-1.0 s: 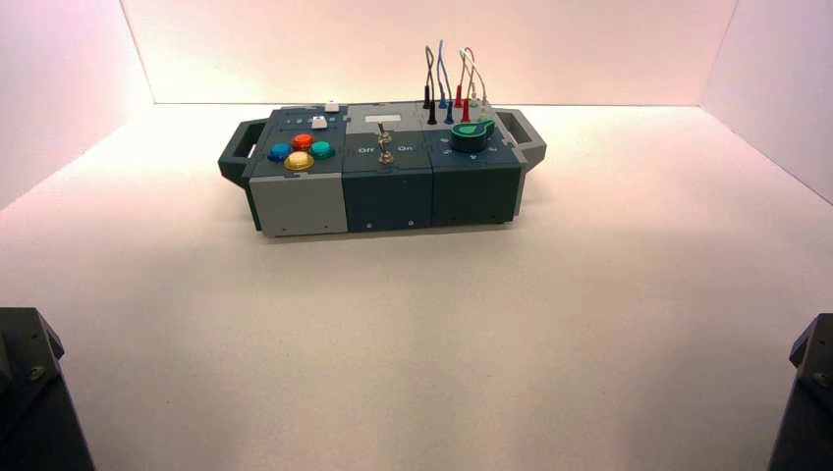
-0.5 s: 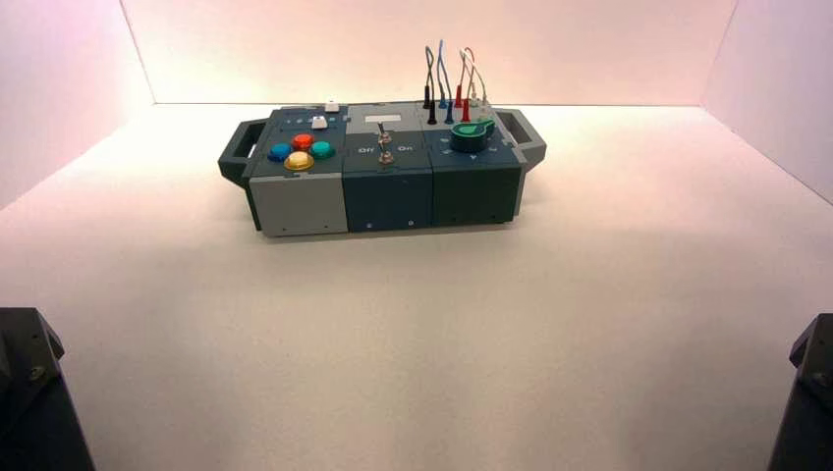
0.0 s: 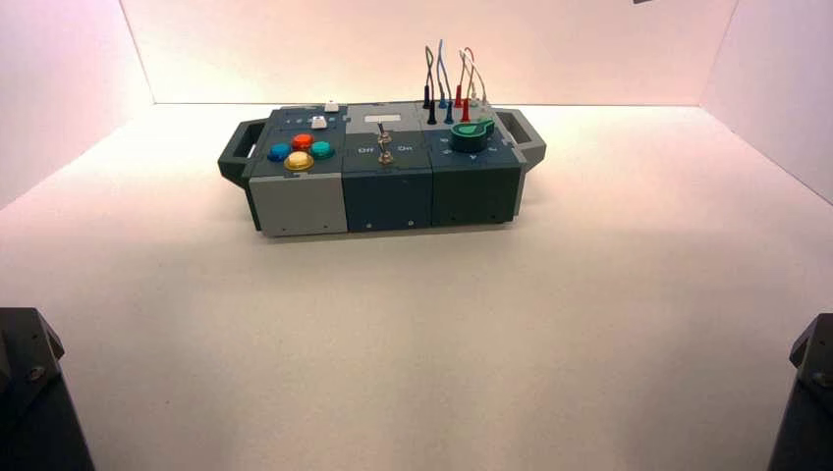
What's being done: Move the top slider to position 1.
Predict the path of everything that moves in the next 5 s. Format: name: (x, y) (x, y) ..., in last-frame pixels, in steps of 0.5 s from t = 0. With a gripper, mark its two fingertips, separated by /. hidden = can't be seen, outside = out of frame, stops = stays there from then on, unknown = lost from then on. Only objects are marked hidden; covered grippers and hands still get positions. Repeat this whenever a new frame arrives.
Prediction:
robot's left gripper: outside outside outside outside outside outside (315, 35)/(315, 35) (339, 66)/(339, 66) (353, 84)/(353, 84) (351, 95)/(351, 95) (342, 99)/(342, 99)
robot's right gripper: outside outside (525, 10)/(526, 10) (489, 2)/(489, 2) (440, 18)/(440, 18) (434, 18)/(434, 18) (443, 15)/(444, 15) (452, 9)/(453, 9) (455, 14)/(455, 14) stops

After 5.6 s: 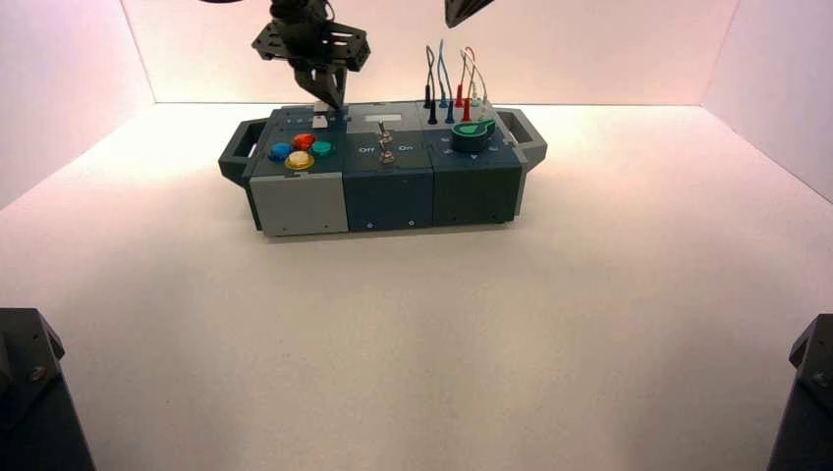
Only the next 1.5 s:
white slider knob: (321, 107) (300, 108) (292, 108) (292, 108)
robot's left gripper: (334, 102)/(334, 102) (310, 105)/(310, 105) (296, 107)/(296, 107) (286, 60)/(286, 60)

